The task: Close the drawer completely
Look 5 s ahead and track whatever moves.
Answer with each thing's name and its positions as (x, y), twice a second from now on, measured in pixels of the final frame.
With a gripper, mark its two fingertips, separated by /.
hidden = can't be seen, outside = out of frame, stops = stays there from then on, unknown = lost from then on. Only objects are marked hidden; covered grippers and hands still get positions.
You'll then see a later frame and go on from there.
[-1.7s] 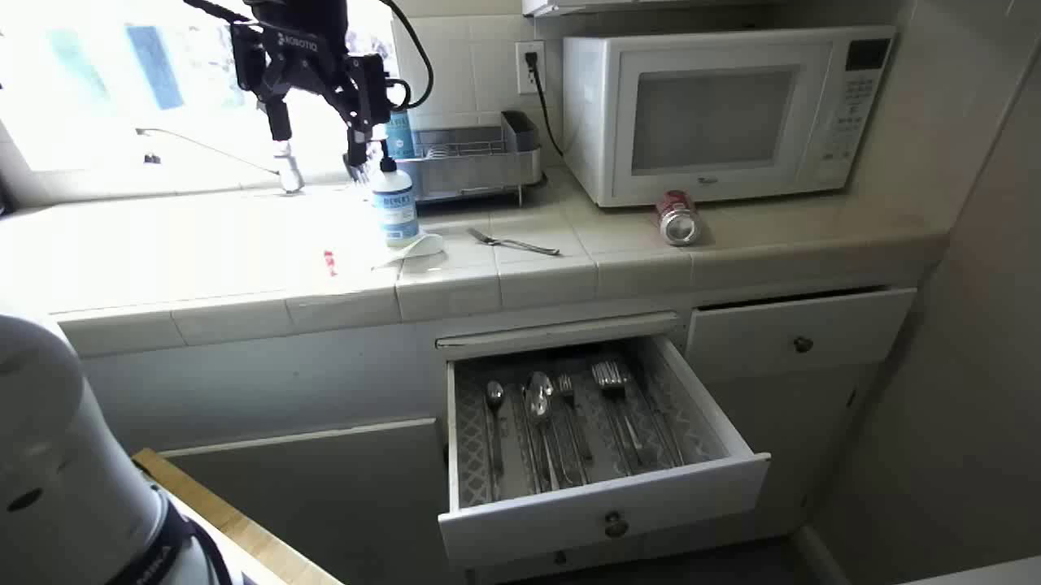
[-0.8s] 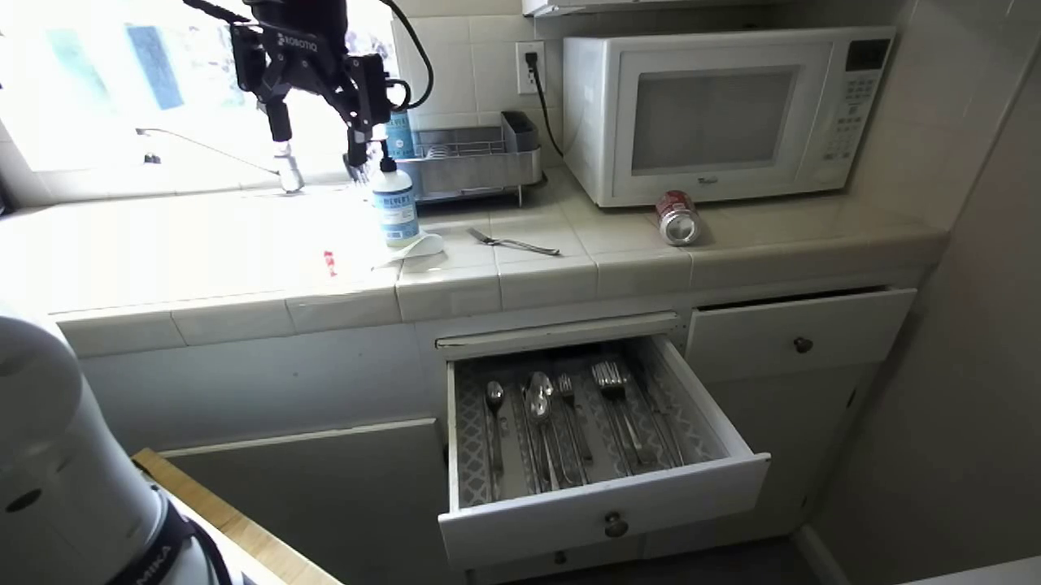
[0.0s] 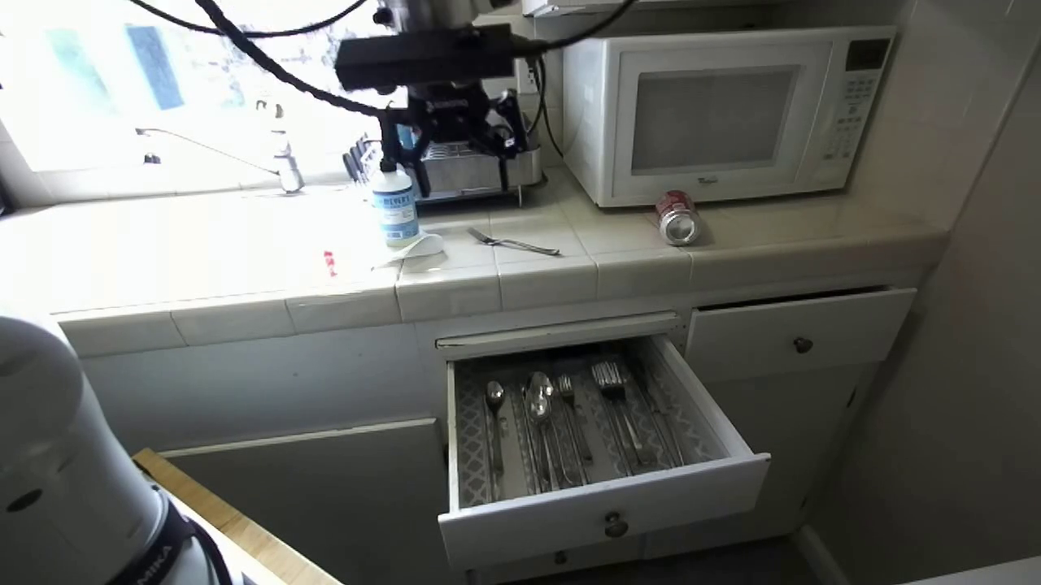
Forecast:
gripper: (505, 189)/(432, 196) (597, 279)/(521, 290) (662, 378)/(580, 381) (715, 458)/(629, 458) (708, 461)/(623, 462) (673, 527)/(590, 524) (646, 512)/(572, 511) (647, 500)/(576, 504) stops

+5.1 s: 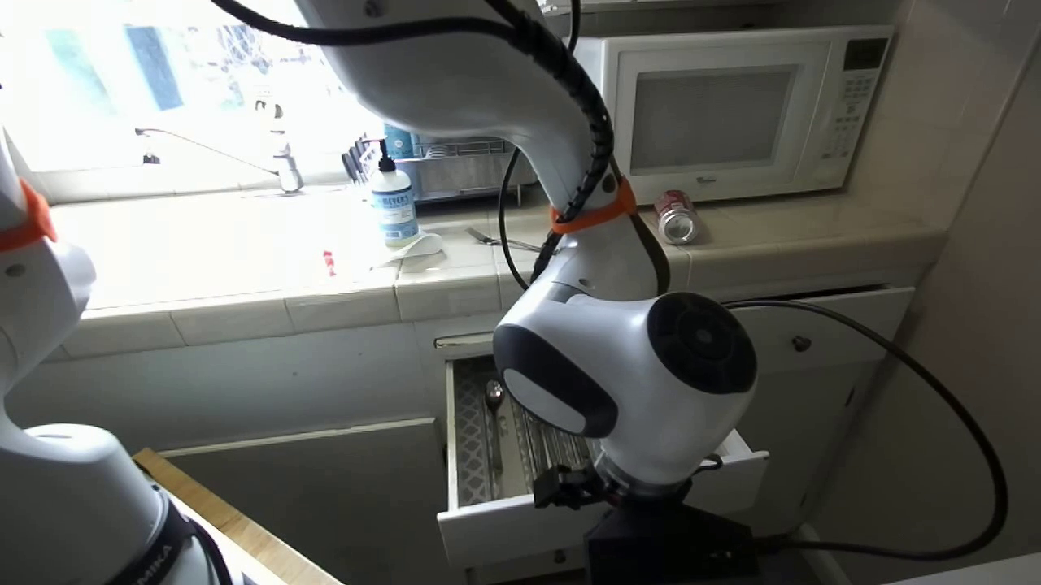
white cutlery drawer: (592, 450) (592, 450) (592, 450) (592, 450) (592, 450) (589, 448) (585, 441) (579, 424) (576, 416) stops
gripper: (639, 502)/(570, 508) (636, 501)/(566, 508) (637, 503)/(568, 513) (642, 511)/(574, 527) (641, 511)/(573, 526) (631, 511)/(564, 521) (627, 500)/(560, 510) (612, 454)/(552, 472) (606, 437)/(549, 459) stops

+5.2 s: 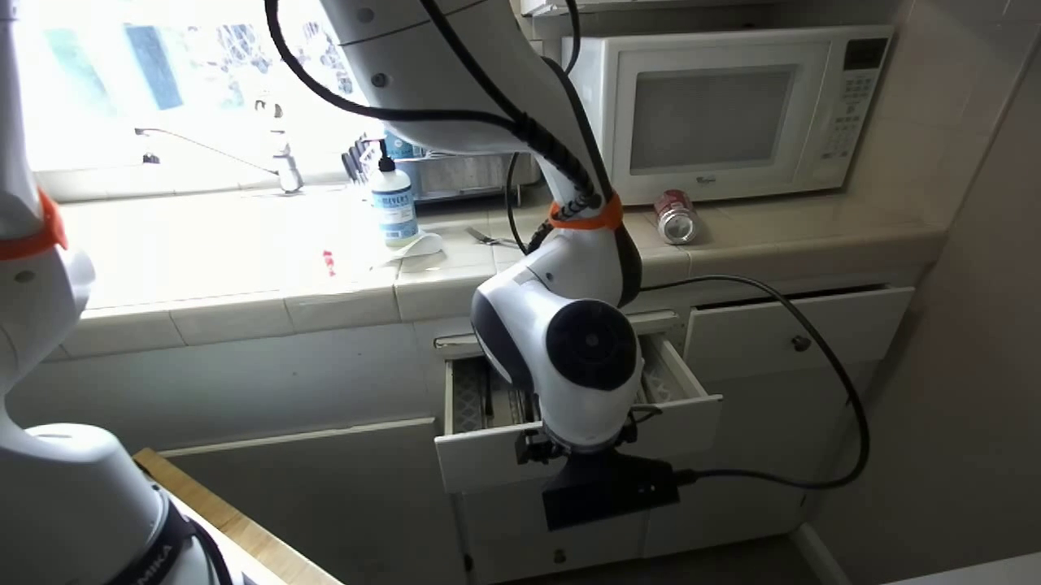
white cutlery drawer: (574, 413) (572, 410) (570, 402) (562, 383) stops
gripper: (604, 445)/(546, 458) (600, 443)/(542, 454) (595, 430)/(539, 440) (582, 388)/(532, 397) (582, 385)/(532, 394) (582, 385)/(532, 394) (582, 386)/(532, 395) (585, 382)/(536, 393) (598, 368)/(549, 382) (618, 341)/(572, 354) (622, 340)/(575, 350)

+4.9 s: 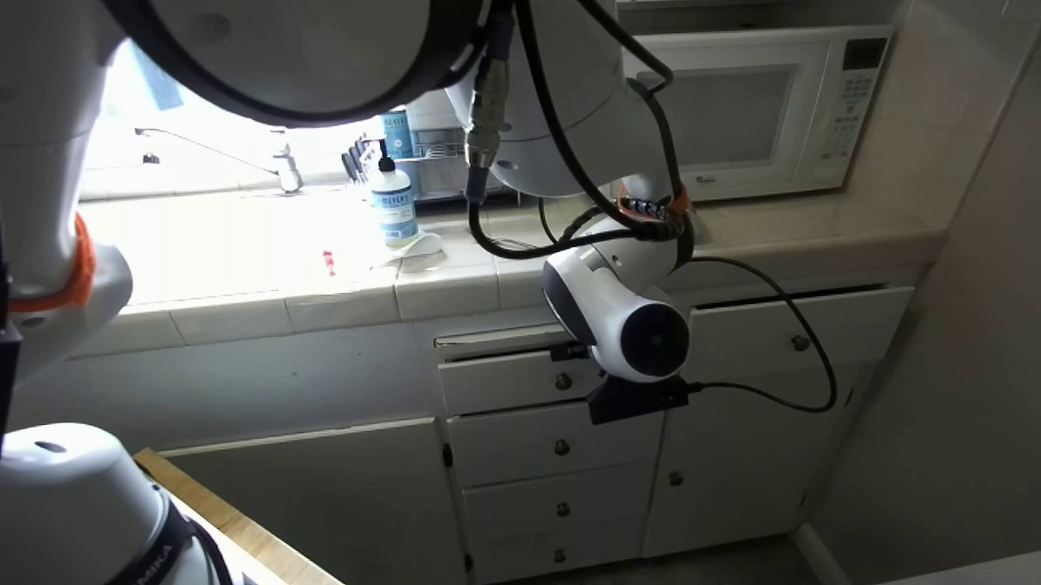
gripper: (622, 340)/(574, 351) (623, 341)/(576, 352) (633, 340)/(584, 358) (626, 368)/(572, 384) (590, 376)/(539, 387) (593, 375)/(544, 381) (590, 372)/(542, 377) (589, 369)/(541, 374) (595, 338)/(548, 342) (597, 339)/(550, 344) (609, 343)/(562, 357)

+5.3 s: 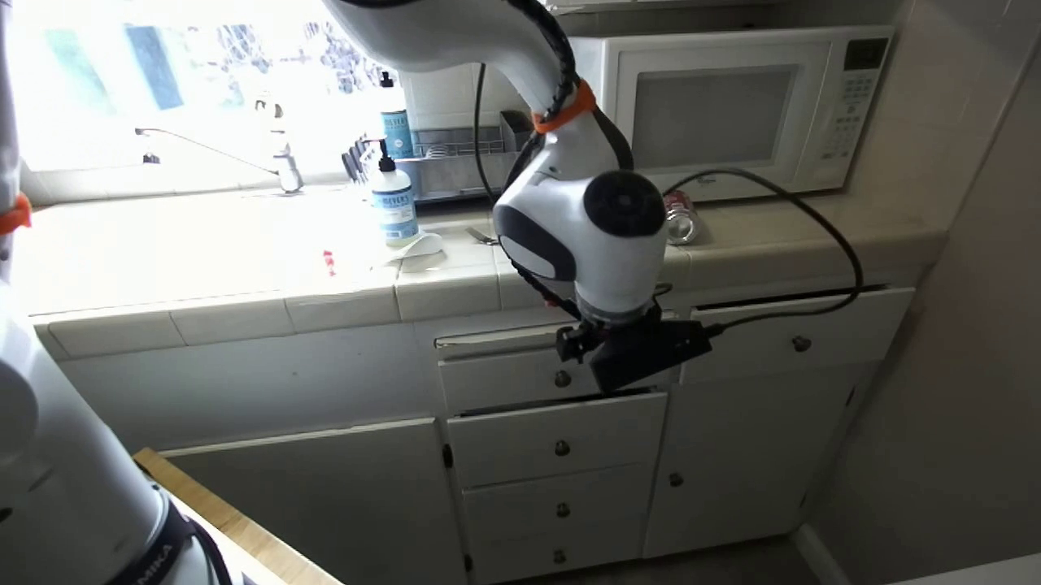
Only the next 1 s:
gripper: (630, 338)/(579, 358) (622, 371)/(561, 388) (639, 363)/(565, 360)

